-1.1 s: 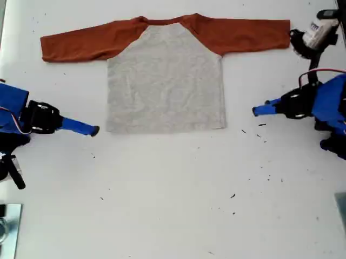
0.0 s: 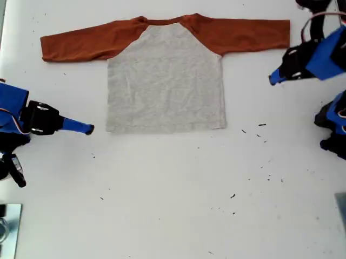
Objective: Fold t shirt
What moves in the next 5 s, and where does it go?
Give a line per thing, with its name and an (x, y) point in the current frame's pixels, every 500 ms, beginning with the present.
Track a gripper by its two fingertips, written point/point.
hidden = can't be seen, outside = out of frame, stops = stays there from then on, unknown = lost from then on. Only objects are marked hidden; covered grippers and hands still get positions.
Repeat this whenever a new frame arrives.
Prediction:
gray shirt with rust-orange sleeves: (165, 67) (165, 67) (169, 66) (174, 66) (161, 71) stops
robot's left gripper: (90, 133)/(90, 133) (90, 133)/(90, 133) (90, 132)/(90, 132) (91, 131)/(91, 131) (91, 130)/(91, 130) (91, 130)/(91, 130) (89, 130)/(89, 130) (78, 79)/(84, 76) (62, 59)/(77, 49) (56, 61)/(67, 51) (58, 47)/(58, 47)
robot's right gripper: (279, 78)/(276, 78) (319, 11)/(287, 13) (296, 26)/(277, 28) (287, 24)/(285, 25) (192, 74)/(187, 78) (229, 52)/(222, 54) (272, 96)/(270, 97) (267, 102)/(265, 102) (268, 103)/(266, 103) (267, 104)/(266, 104) (268, 106)/(266, 106)

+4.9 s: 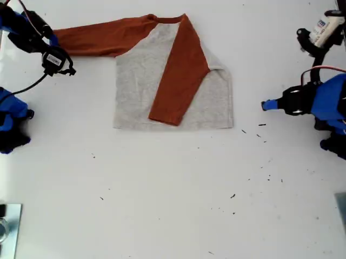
gray shirt with rust-orange sleeves: (159, 71) (166, 72) (172, 80) (172, 80) (172, 80) (172, 80) (172, 80) (170, 81) (170, 130) (170, 120) (169, 101)
robot's left gripper: (58, 50)/(59, 50) (98, 34)/(99, 34) (166, 70)/(183, 69) (101, 76)/(102, 75) (90, 100)/(90, 100) (116, 111)/(132, 111) (119, 117)/(135, 119) (128, 125)/(128, 125) (121, 172)/(121, 173) (116, 95)/(119, 95) (98, 59)/(107, 54)
robot's right gripper: (268, 106)/(266, 106) (268, 106)/(266, 106) (268, 105)/(267, 105) (269, 105)/(267, 105) (272, 105)/(269, 106) (240, 104)/(214, 111) (228, 113)/(209, 119) (219, 117)/(216, 118) (229, 158)/(227, 160) (207, 78)/(204, 79) (259, 32)/(246, 24)

